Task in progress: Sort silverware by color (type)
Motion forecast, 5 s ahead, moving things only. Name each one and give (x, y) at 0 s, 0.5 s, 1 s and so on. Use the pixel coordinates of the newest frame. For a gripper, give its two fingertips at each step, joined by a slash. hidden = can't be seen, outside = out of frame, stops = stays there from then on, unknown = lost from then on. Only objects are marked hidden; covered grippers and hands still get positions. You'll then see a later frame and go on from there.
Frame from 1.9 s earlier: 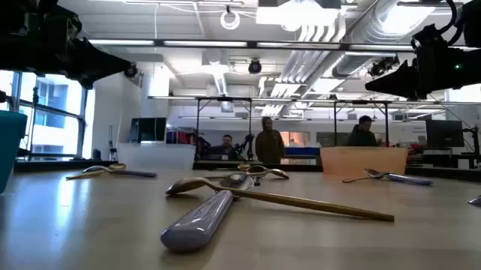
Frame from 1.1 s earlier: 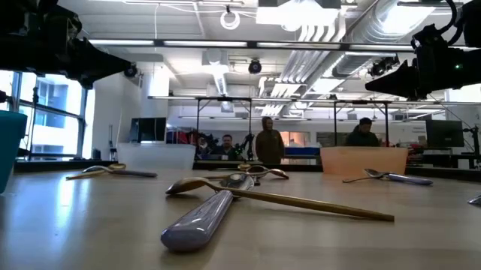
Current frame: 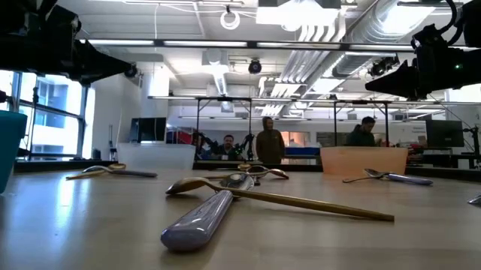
thin gold spoon: (371, 177) (371, 177) (371, 177) (371, 177) (371, 177) (371, 177) (371, 177) (366, 160) (361, 139) (356, 119) (358, 135)
robot's left gripper: (131, 68)/(131, 68) (131, 61)/(131, 61) (131, 58)/(131, 58) (131, 67)/(131, 67) (131, 66)/(131, 66) (131, 71)/(131, 70) (133, 80)/(133, 80) (133, 80)/(133, 80) (133, 80)/(133, 80) (133, 79)/(133, 79) (134, 74)/(134, 74)
robot's right gripper: (366, 88)/(366, 88) (365, 76)/(365, 76) (366, 42)/(366, 42) (339, 84)/(339, 84) (328, 92)/(328, 93) (351, 126)/(347, 129) (378, 173)/(368, 172) (380, 186)/(377, 186) (345, 155)/(345, 155) (359, 120)/(359, 119) (358, 140)/(358, 140)

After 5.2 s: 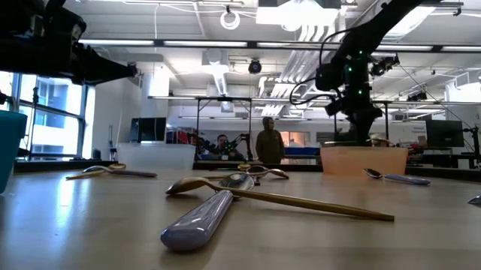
robot's left gripper: (135, 73)/(135, 73) (135, 74)/(135, 74) (134, 77)/(134, 77) (134, 78)/(134, 78) (134, 80)/(134, 80) (134, 80)/(134, 80) (133, 76)/(133, 76) (131, 79)/(130, 79) (141, 86)/(141, 86) (156, 90)/(156, 90) (194, 99)/(194, 99)
robot's right gripper: (361, 144)/(361, 144) (363, 152)/(363, 152) (358, 160)/(358, 160) (360, 161)/(360, 160) (359, 161)/(360, 160) (334, 132)/(334, 132) (320, 111)/(320, 111) (314, 98)/(314, 98) (303, 95)/(303, 95) (289, 103)/(289, 103) (287, 95)/(287, 95)

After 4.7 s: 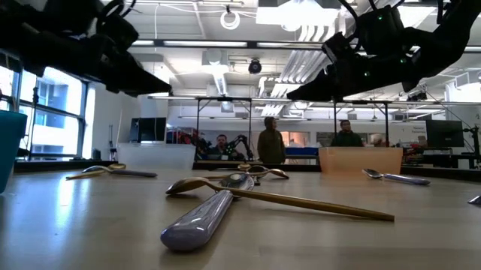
rose-gold spoon: (248, 175) (248, 175) (248, 175) (248, 175) (248, 175) (249, 175) (237, 166) (203, 146) (170, 126) (158, 143) hidden
robot's left gripper: (173, 89)/(172, 89) (207, 112)/(207, 112) (215, 111)/(215, 111) (220, 140)/(221, 139) (228, 162)/(229, 162) (235, 180)/(236, 181) (234, 174)/(234, 174) (217, 106)/(217, 106) (166, 119)/(166, 119) (154, 144)/(155, 144) (154, 153)/(155, 153)
robot's right gripper: (287, 96)/(287, 96) (289, 95)/(289, 95) (292, 94)/(292, 94) (289, 81)/(289, 81) (281, 77)/(281, 77) (282, 83)/(282, 83) (282, 83)/(282, 83) (282, 79)/(282, 79) (283, 82)/(283, 82) stops

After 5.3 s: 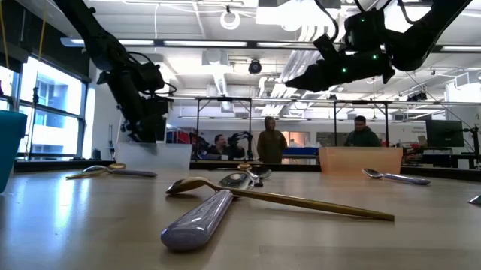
robot's left gripper: (154, 152)/(157, 153) (167, 127)/(169, 127) (206, 97)/(206, 97) (213, 91)/(213, 91) (210, 93)/(210, 93) (212, 104)/(212, 103) (212, 107)/(213, 105) (155, 133)/(155, 133) (133, 145)/(133, 145) (134, 141)/(134, 141) (151, 114)/(151, 114)
robot's right gripper: (286, 85)/(286, 85) (286, 87)/(286, 87) (342, 125)/(342, 125) (367, 142)/(367, 142) (377, 143)/(377, 143) (373, 143)/(373, 143) (348, 140)/(348, 140) (330, 122)/(330, 122) (326, 114)/(326, 114) (328, 110)/(328, 110) (318, 100)/(318, 100)

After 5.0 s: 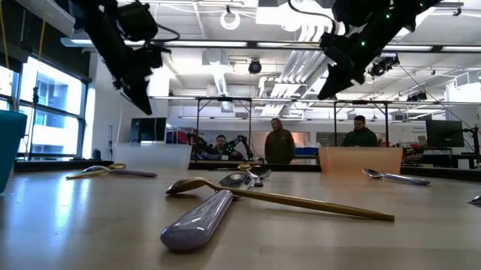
purple-handled silver spoon: (119, 172) (119, 172) (119, 172) (121, 171) (110, 172) (110, 172) (110, 172) (111, 172) (115, 172) (123, 139) (80, 82)
thin gold spoon: (98, 172) (98, 172) (98, 172) (96, 172) (92, 172) (92, 172) (92, 172) (87, 172) (87, 173) (91, 172) (91, 172)
robot's left gripper: (151, 114)/(151, 114) (135, 146)/(132, 146) (136, 174)/(129, 177) (136, 169)/(136, 169) (139, 112)/(139, 112) (120, 107)/(119, 107) (115, 158)/(104, 159) (108, 174)/(101, 175) (107, 174)/(107, 174) (113, 145)/(113, 145) (65, 81)/(65, 81)
robot's right gripper: (318, 100)/(318, 100) (303, 102)/(303, 102) (303, 100)/(303, 100) (303, 99)/(303, 99) (302, 98)/(302, 98) (302, 97)/(302, 97) (302, 94)/(302, 94) stops

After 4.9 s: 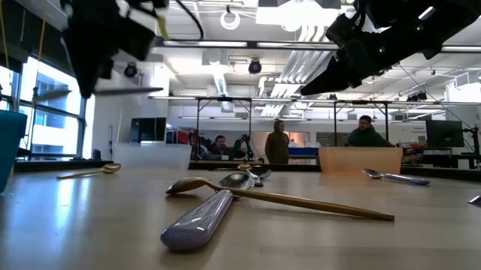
purple-handled silver spoon: (98, 93) (8, 36) (1, 100) hidden hidden hidden hidden hidden hidden hidden hidden
robot's left gripper: (85, 97)/(85, 97) outside outside outside outside outside (30, 78)/(29, 77) (211, 35)/(211, 35) (213, 66)/(213, 66) (211, 82)/(211, 82) (207, 94)/(207, 94)
robot's right gripper: (301, 93)/(301, 93) (301, 94)/(301, 94) (301, 93)/(301, 93) (301, 93)/(301, 93) (301, 93)/(301, 93) (301, 93)/(301, 93) (300, 91)/(300, 91) (298, 87)/(298, 87) (299, 89)/(299, 89) (300, 94)/(300, 94) (295, 76)/(295, 76)

